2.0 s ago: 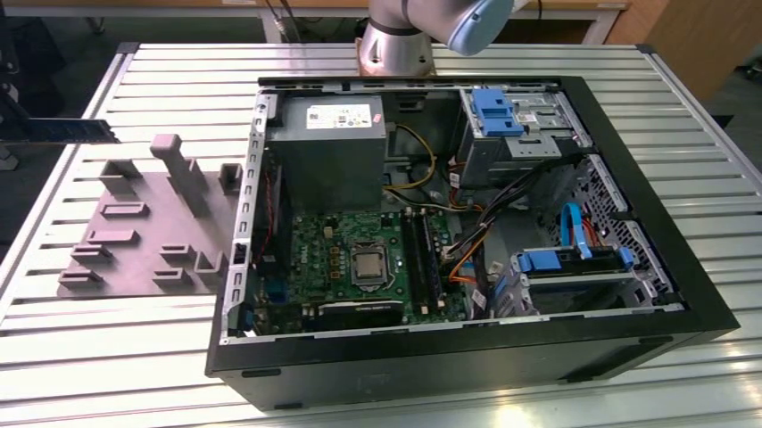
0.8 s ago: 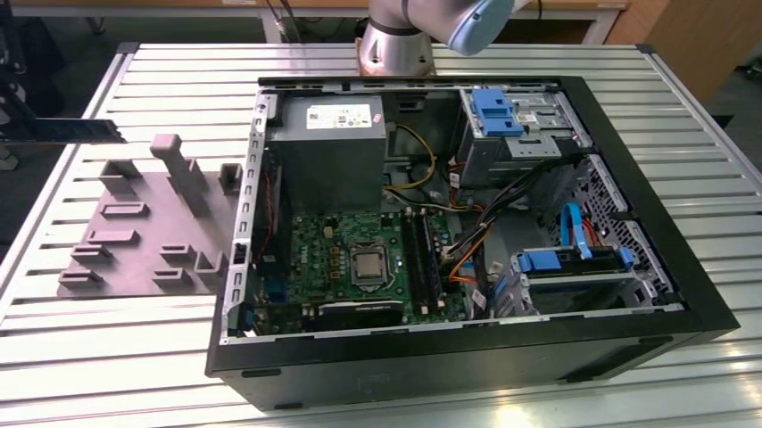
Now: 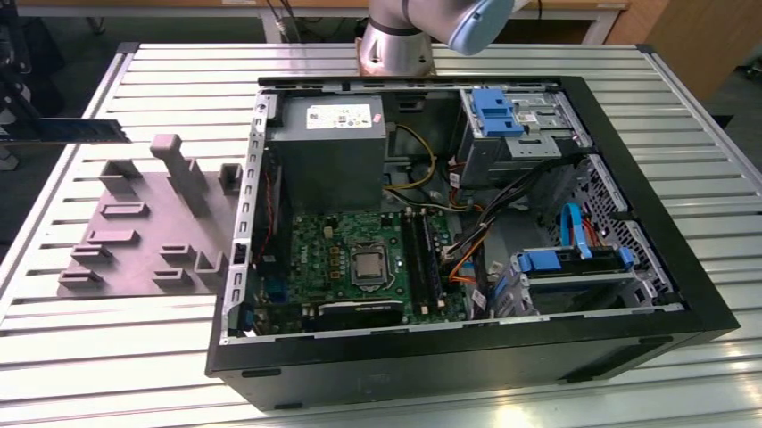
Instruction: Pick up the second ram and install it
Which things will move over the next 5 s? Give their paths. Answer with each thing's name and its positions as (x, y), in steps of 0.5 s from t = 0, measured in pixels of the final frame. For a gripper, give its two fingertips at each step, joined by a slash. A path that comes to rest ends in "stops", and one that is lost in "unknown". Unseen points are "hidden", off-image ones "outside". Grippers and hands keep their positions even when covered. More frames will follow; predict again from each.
RAM stick: (43, 131) (46, 131) (50, 131) (53, 131) (57, 131) (60, 131) (64, 131) (67, 131) stops
gripper: (42, 142)/(40, 145) (45, 142)/(43, 145) (48, 142)/(47, 145) (52, 141)/(50, 145) (55, 141)/(53, 145) (59, 141)/(57, 145) (62, 141)/(60, 145) (66, 141)/(64, 145) stops

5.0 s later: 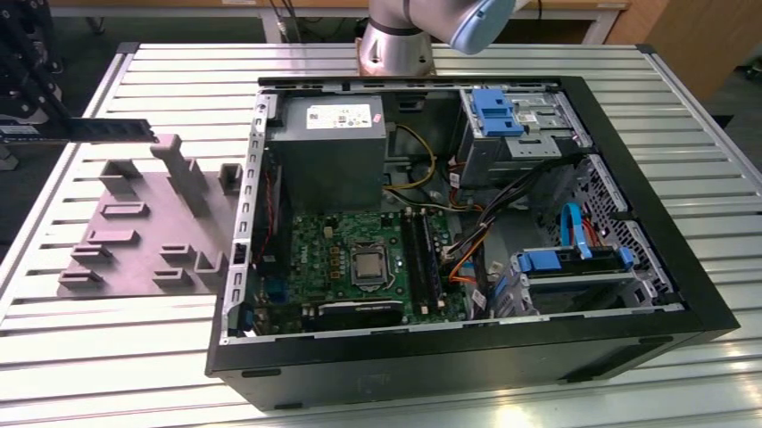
RAM stick: (73, 131) (76, 131) (77, 131) (80, 131) (82, 130) (84, 130) (86, 130) (89, 130) (91, 130) stops
gripper: (71, 141)/(69, 144) (73, 141)/(72, 144) (75, 141)/(74, 144) (78, 141)/(76, 144) (80, 141)/(78, 144) (82, 141)/(80, 144) (84, 141)/(83, 144) (87, 141)/(85, 144) (89, 140)/(87, 144) stops

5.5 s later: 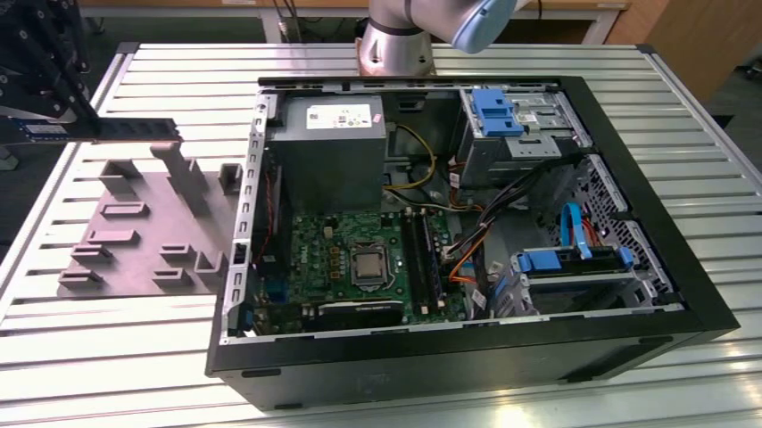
RAM stick: (99, 130) (101, 130) (104, 130) (106, 130) (109, 130) (111, 130) (112, 130) (115, 130) stops
gripper: (97, 140)/(95, 144) (99, 140)/(97, 144) (101, 140)/(100, 144) (104, 140)/(102, 144) (105, 140)/(104, 143) (107, 140)/(105, 143) (109, 140)/(108, 143) (112, 140)/(110, 143) stops

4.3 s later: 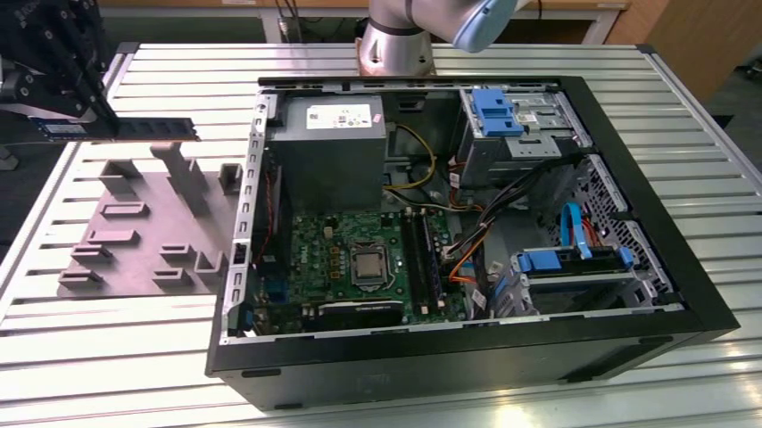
RAM stick: (118, 130) (120, 130) (121, 130) (123, 130) (126, 130) (129, 129) (133, 128) (137, 128) (142, 128) stops
gripper: (115, 140)/(113, 143) (116, 140)/(115, 143) (118, 140)/(117, 143) (120, 140)/(119, 143) (122, 140)/(121, 143) (125, 140)/(124, 143) (129, 139)/(128, 143) (133, 139)/(132, 143) (137, 139)/(136, 143) stops

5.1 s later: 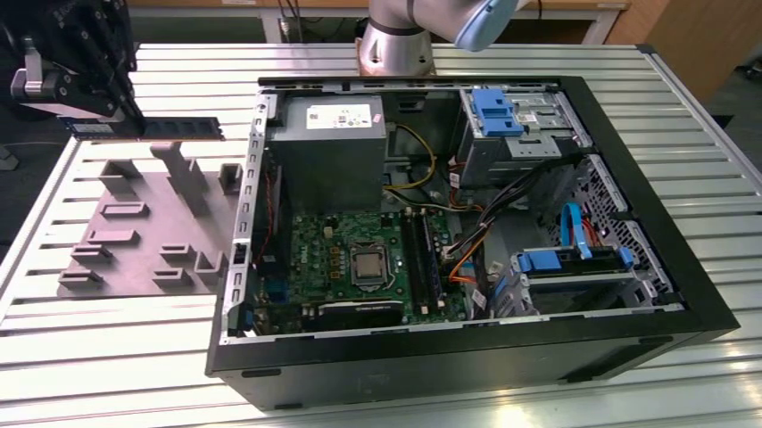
RAM stick: (144, 128) (145, 128) (151, 128) (154, 128) (154, 128) (157, 128) (162, 128) (169, 127) (175, 127) (181, 127) (186, 127)
gripper: (140, 139)/(139, 143) (141, 139)/(140, 143) (147, 139)/(146, 142) (150, 139)/(148, 142) (150, 139)/(148, 142) (152, 139)/(150, 142) (157, 139)/(156, 142) (164, 139)/(162, 142) (170, 138)/(169, 142) (177, 138)/(175, 142) (183, 138)/(182, 141)

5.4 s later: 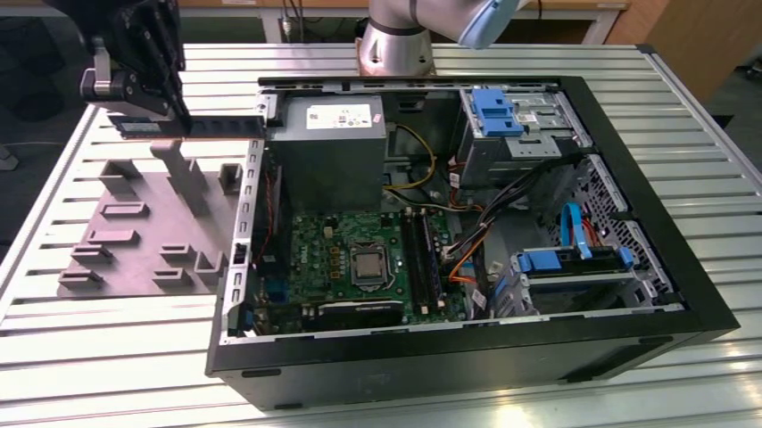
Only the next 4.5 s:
RAM stick: (189, 127) (190, 127) (190, 127) (199, 127) (212, 127) (232, 127) (251, 126) (269, 126) (282, 126) (283, 126)
gripper: (185, 138)/(184, 141) (186, 138)/(185, 141) (186, 138)/(185, 141) (189, 138)/(188, 141) (206, 138)/(206, 141) (226, 137)/(225, 140) (245, 137)/(244, 140) (261, 137)/(261, 140) (274, 137)/(273, 140) (275, 136)/(275, 140)

